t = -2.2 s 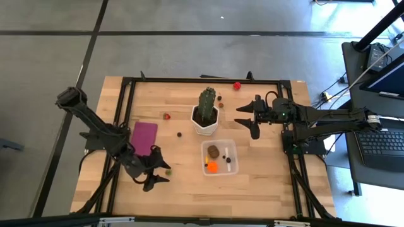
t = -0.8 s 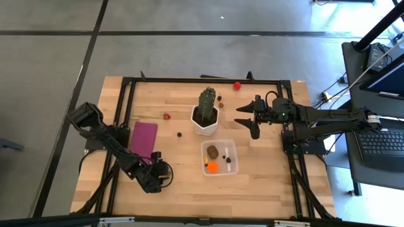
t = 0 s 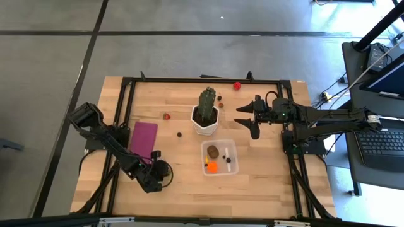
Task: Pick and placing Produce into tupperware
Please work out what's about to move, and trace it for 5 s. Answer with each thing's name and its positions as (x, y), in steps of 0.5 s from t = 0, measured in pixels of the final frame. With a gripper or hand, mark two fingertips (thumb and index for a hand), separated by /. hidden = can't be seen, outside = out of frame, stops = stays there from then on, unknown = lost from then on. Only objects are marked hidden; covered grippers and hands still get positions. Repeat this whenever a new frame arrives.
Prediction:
green grape: (168, 172) hidden (204, 152) hidden hidden hidden (211, 159) stops
robot's left gripper: (169, 169)/(170, 173) (178, 163)/(179, 167) (204, 150)/(204, 155) (213, 151)/(213, 156) (213, 150)/(212, 157) (194, 132)/(195, 144) (180, 122)/(184, 135) (177, 125)/(180, 136) (178, 126)/(182, 136) (180, 130)/(183, 139) (179, 131)/(182, 139)
robot's right gripper: (235, 120)/(236, 110) (235, 120)/(236, 110) (235, 120)/(236, 110) (235, 120)/(236, 110) (235, 121)/(237, 111) (235, 121)/(237, 112) (235, 120)/(236, 110) (234, 117)/(236, 107) (235, 112)/(238, 102) stops

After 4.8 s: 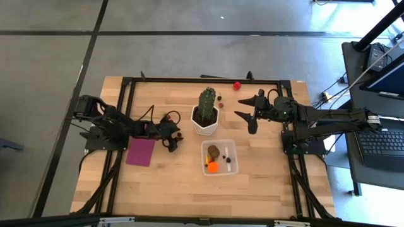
blackberry: (179, 134) (179, 134) (180, 135) (184, 138) hidden hidden hidden (207, 165) stops
robot's left gripper: (180, 131)/(183, 139) (179, 132)/(181, 138) (180, 134)/(181, 137) (190, 135)/(190, 138) (206, 129)/(207, 133) (213, 148)/(213, 152) (212, 153)/(212, 158) (212, 149)/(212, 155) (189, 116)/(190, 123) (166, 102)/(170, 113) (158, 104)/(162, 116)

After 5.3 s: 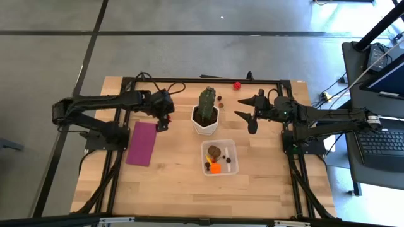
red strawberry: (167, 116) (167, 117) (167, 117) (167, 117) (167, 118) (169, 121) (180, 129) (201, 139) (217, 146) (219, 154) (219, 159)
robot's left gripper: (169, 111)/(170, 121) (168, 109)/(169, 118) (167, 113)/(168, 121) (168, 116)/(168, 122) (168, 116)/(169, 122) (168, 117)/(169, 121) (180, 134)/(179, 136) (204, 130)/(204, 136) (219, 144)/(220, 149) (221, 151)/(223, 157) (221, 151)/(223, 156)

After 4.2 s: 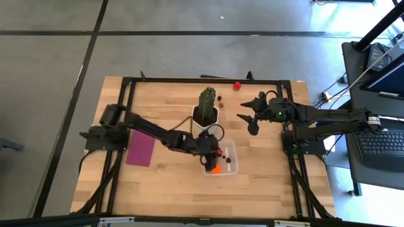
red strawberry: (218, 151) (219, 156) (220, 161) (222, 162) stops
small blueberry: (224, 157) (224, 157) (225, 156) (228, 150) stops
robot's left gripper: (220, 149)/(222, 154) (221, 151)/(223, 157) (221, 152)/(223, 159) (220, 141)/(221, 152) (188, 97)/(192, 108) (167, 99)/(172, 107) stops
robot's right gripper: (237, 115)/(240, 105) (238, 116)/(241, 106) (238, 116)/(241, 106) (237, 117)/(240, 107) (234, 100)/(240, 94) (228, 100)/(235, 95) (222, 109)/(229, 104) (219, 108)/(226, 103) (221, 111)/(224, 103) stops

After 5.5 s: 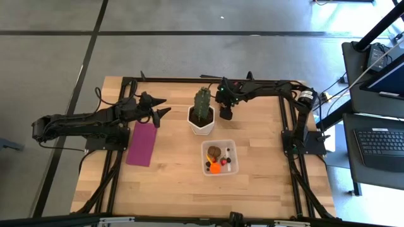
red raspberry: (221, 105) hidden hidden (223, 103) (230, 95) (219, 131) (221, 142) (222, 148) (222, 149) stops
robot's right gripper: (220, 111)/(222, 103) (221, 109)/(222, 104) (222, 104)/(222, 104) (227, 107)/(227, 107) (235, 98)/(235, 98) (225, 133)/(225, 133) (227, 149)/(227, 149) (226, 152)/(226, 152) (226, 153)/(226, 150) (224, 140)/(223, 131) (228, 99)/(229, 89)

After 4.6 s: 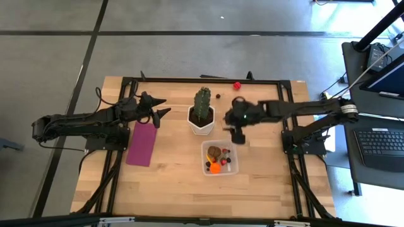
operator's hand: outside outside (248, 215)/(254, 209) (243, 213)/(248, 206) (238, 211)/(241, 202) (236, 211)/(239, 201) (234, 210)/(237, 201) (234, 209)/(237, 200) (234, 211)/(237, 201) (236, 212)/(239, 203) (240, 214)/(245, 207)
robot's right gripper: (223, 131)/(223, 122) (229, 94)/(231, 85) (226, 85)/(228, 77) (222, 89)/(222, 82) (222, 97)/(221, 91) (220, 98)/(219, 92) (219, 98)/(218, 92) (220, 98)/(219, 91) (220, 99)/(219, 93) (220, 97)/(220, 95) (222, 96)/(222, 96)

